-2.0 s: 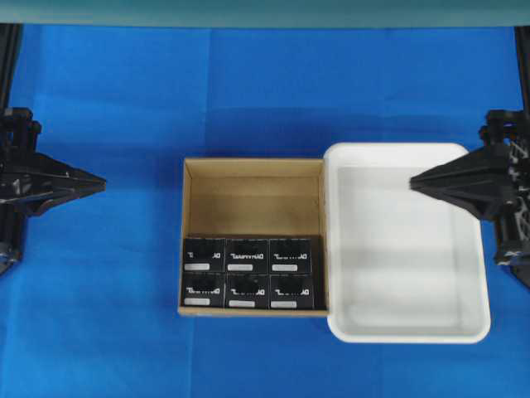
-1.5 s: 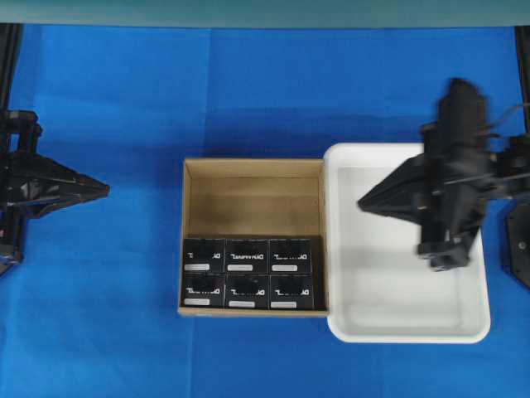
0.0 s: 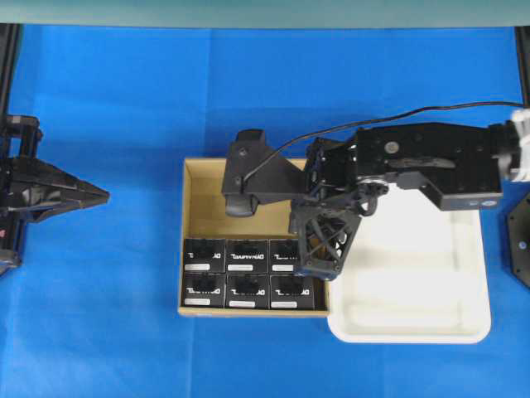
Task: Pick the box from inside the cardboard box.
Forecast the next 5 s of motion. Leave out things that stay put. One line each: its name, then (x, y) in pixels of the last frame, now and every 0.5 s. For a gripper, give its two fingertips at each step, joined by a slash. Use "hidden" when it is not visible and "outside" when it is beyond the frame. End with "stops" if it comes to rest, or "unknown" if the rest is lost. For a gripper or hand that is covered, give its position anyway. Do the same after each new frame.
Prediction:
small black box with white label: (291, 256) (291, 256) (291, 256) (291, 256) (290, 252) (288, 238) (288, 225) (290, 215) (291, 209) stops
robot's left gripper: (99, 192)/(99, 192) (99, 192)/(99, 192) (99, 191)/(99, 191) (99, 191)/(99, 191) (98, 191)/(98, 191) (98, 191)/(98, 191) (97, 190)/(97, 190) (97, 190)/(97, 190) (94, 188)/(94, 188) (87, 187)/(87, 187) (83, 187)/(83, 187)
robot's right gripper: (297, 233)/(298, 226) (293, 261)/(296, 203) (283, 273)/(286, 219) (284, 276)/(287, 224) (284, 264)/(288, 213) (284, 250)/(291, 200) (285, 229)/(294, 181) (285, 223)/(296, 176) (286, 220)/(297, 171) (284, 204)/(292, 150) (308, 189)/(311, 127)

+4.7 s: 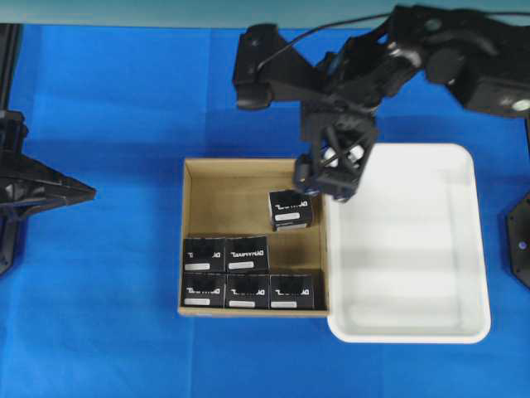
small black box with white label: (291, 209) (291, 209) (291, 209) (291, 209) (291, 209) (291, 209) (291, 209) (291, 209) (299, 191) (313, 159) (358, 124)
robot's right gripper: (296, 195)/(301, 136) (306, 184)/(308, 121) (307, 170)/(307, 102) (287, 193)/(289, 133) (283, 215)/(284, 160) (283, 228)/(280, 175) (288, 230)/(284, 178) (290, 235)/(287, 185) (288, 230)/(286, 198) (297, 190)/(300, 154) (357, 150)/(359, 110)

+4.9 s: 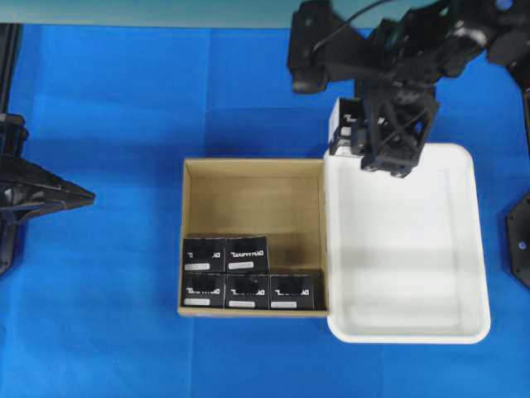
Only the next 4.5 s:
small black box with white label: (355, 128) (372, 102) (389, 109) (379, 141) (368, 172) (364, 182) stops
robot's right gripper: (353, 154)/(356, 114) (371, 129)/(373, 85) (386, 133)/(388, 93) (381, 176)/(382, 141) (367, 195)/(369, 163) (363, 205)/(364, 173) (360, 204)/(362, 173) (360, 212)/(363, 163) (368, 180)/(373, 125) (371, 178)/(376, 123)

